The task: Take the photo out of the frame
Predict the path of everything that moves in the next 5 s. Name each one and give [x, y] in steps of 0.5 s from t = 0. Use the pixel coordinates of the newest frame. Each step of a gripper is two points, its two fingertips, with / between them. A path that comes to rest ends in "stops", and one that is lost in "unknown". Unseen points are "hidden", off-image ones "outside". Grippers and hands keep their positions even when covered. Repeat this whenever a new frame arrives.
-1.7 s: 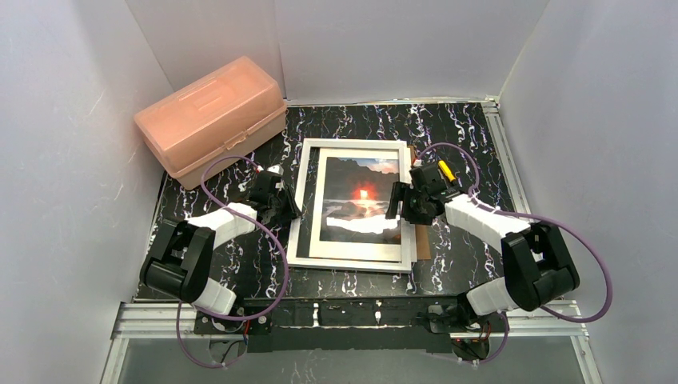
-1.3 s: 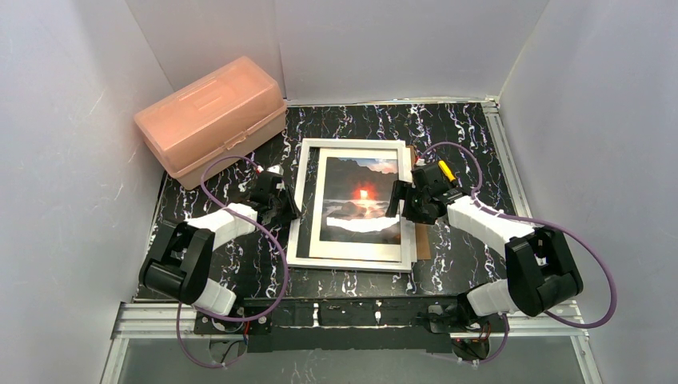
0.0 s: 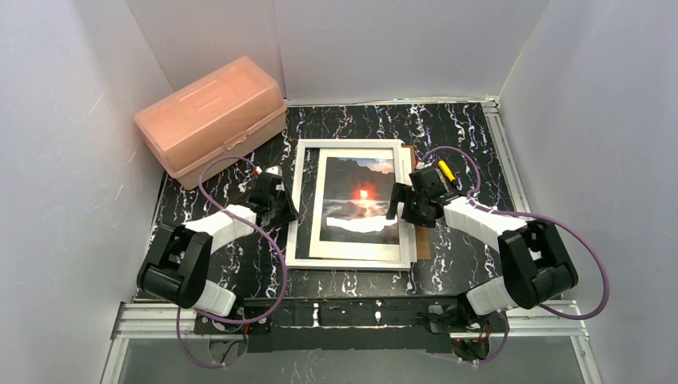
robot's left gripper: [292, 217]/[296, 215] [292, 217]/[296, 215] [291, 217]/[295, 215] [290, 218]/[294, 216] [284, 222]/[294, 218] [296, 224]/[311, 221] [320, 232]/[335, 232] [334, 229]/[348, 229] [339, 223]/[353, 223] [325, 214]/[336, 213] [328, 211]/[339, 210]
robot's right gripper: [388, 216]/[414, 222] [388, 217]/[412, 222] [381, 216]/[404, 223] [384, 213]/[407, 220] [395, 215]/[420, 222] [406, 220]/[427, 227] [409, 247]/[424, 255] [419, 240]/[423, 241] [415, 217]/[415, 217] [412, 213]/[412, 213] [411, 213]/[411, 213]

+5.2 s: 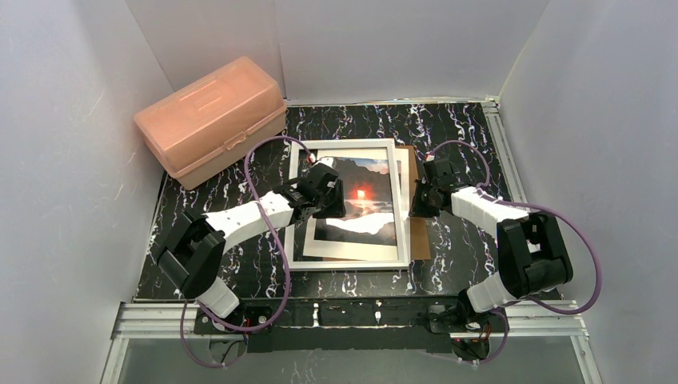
robot's left gripper: [334, 212]/[344, 211] [343, 211]/[354, 210] [348, 212]/[358, 211] [337, 220]/[347, 218] [319, 223]/[330, 221] [306, 223]/[317, 221] [296, 223]/[307, 223] [290, 223]/[300, 224] [313, 211]/[338, 212] [352, 218]/[381, 222] [369, 212]/[398, 215]
robot's right gripper: [411, 213]/[411, 213] [409, 213]/[409, 213] [408, 213]/[408, 213] [409, 213]/[409, 213] [408, 213]/[408, 213] [410, 213]/[410, 213] [417, 213]/[417, 213] [418, 215]/[421, 216] [412, 217]/[438, 223] [418, 217]/[441, 228] [411, 228]/[424, 235]

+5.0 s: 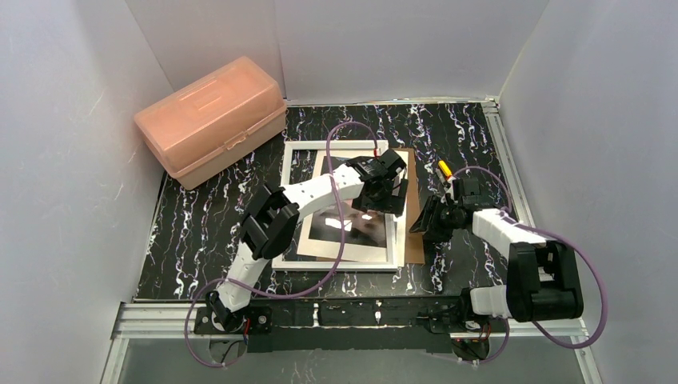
white picture frame: [336, 205] [333, 205] [333, 205] [333, 205] [333, 205] [333, 205] [332, 204] [325, 201] [314, 198] stops
cream mat board: [355, 205] [352, 205] [352, 205] [352, 205] [352, 205] [351, 205] [346, 204] [340, 203] [330, 200] [323, 198] [323, 198]
robot's left gripper: [369, 212]/[397, 215] [373, 208]/[402, 214] [373, 213]/[400, 221] [374, 214]/[401, 222] [374, 215]/[402, 222] [374, 215]/[401, 222] [380, 220]/[388, 222] [373, 220]/[379, 222] [354, 224]/[360, 226] [347, 217]/[366, 224] [352, 227]/[372, 238]

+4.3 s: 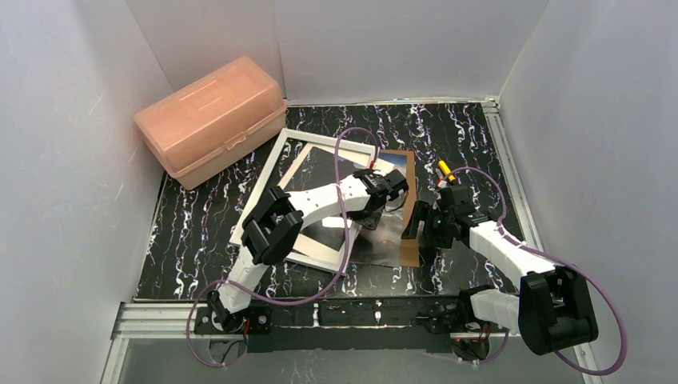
sunset photo: [355, 206] [355, 206] [355, 206] [355, 206] [355, 206] [355, 206] [355, 206] [368, 202] [382, 198] [428, 174] [455, 170]
robot's left gripper: [348, 220]/[361, 225] [351, 221]/[371, 230] [361, 240]/[378, 257] [359, 240]/[375, 259] [356, 237]/[374, 255] [355, 237]/[373, 256] [356, 239]/[373, 258] [344, 230]/[364, 245] [314, 220]/[338, 226] [283, 208]/[308, 205] [266, 197]/[291, 190]
robot's right gripper: [403, 235]/[425, 242] [404, 240]/[426, 247] [397, 239]/[414, 248] [391, 250]/[406, 260] [386, 246]/[400, 255] [383, 240]/[394, 249] [379, 230]/[389, 238] [387, 223]/[390, 225] [406, 205]/[406, 205] [455, 163]/[455, 163] [481, 166]/[481, 166]

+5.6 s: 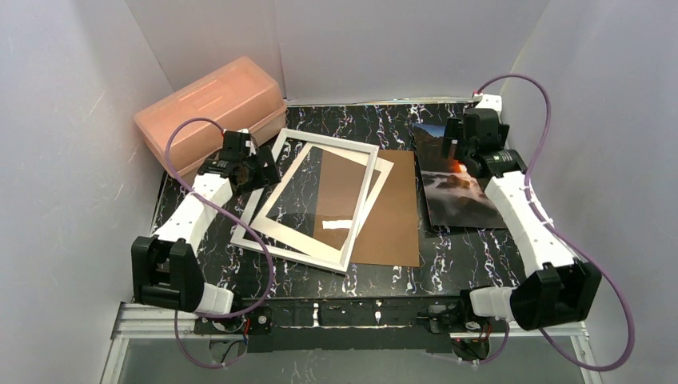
white picture frame: [309, 197] [309, 197] [309, 197] [309, 197] [314, 198] [321, 199] [336, 202] [346, 203] [350, 204] stops
cream mat board: [323, 198] [323, 198] [323, 198] [323, 198] [327, 199] [331, 200] [340, 201] [347, 202] stops
robot's left gripper: [252, 190]/[277, 180] [259, 197]/[284, 191] [251, 193]/[276, 188] [248, 194]/[275, 193] [252, 199]/[278, 198] [268, 205]/[292, 204] [281, 210]/[303, 204] [293, 219]/[316, 212] [284, 213]/[310, 207] [283, 211]/[308, 203] [298, 210]/[316, 201]
robot's right gripper: [452, 146]/[486, 152] [411, 204]/[438, 210] [406, 215]/[432, 223] [405, 214]/[430, 222] [406, 216]/[431, 223] [401, 212]/[425, 219] [400, 212]/[424, 219] [392, 216]/[416, 223] [394, 201]/[419, 206] [395, 204]/[421, 210] [388, 199]/[411, 207]

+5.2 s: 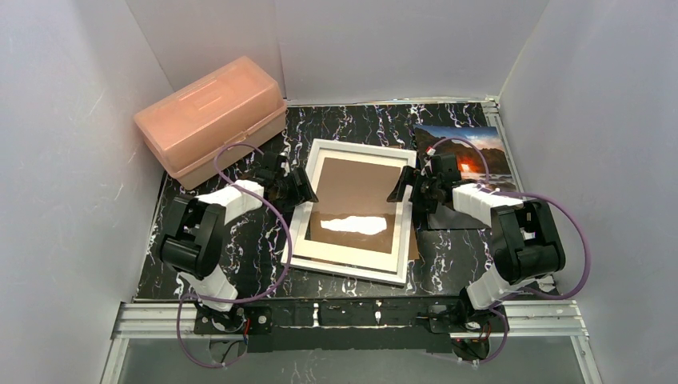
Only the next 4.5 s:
robot's left gripper: [300, 210]/[318, 200] [285, 218]/[310, 209] [276, 257]/[301, 246] [295, 256]/[316, 242] [293, 259]/[314, 245] [280, 228]/[304, 213] [292, 207]/[313, 193] [291, 201]/[313, 188] [297, 194]/[317, 182] [302, 190]/[321, 179]
robot's right gripper: [387, 199]/[409, 207] [392, 209]/[417, 215] [399, 233]/[424, 238] [389, 238]/[412, 244] [392, 233]/[416, 240] [396, 196]/[422, 202] [397, 179]/[417, 185] [381, 169]/[399, 174] [392, 164]/[416, 172] [385, 156]/[405, 167]

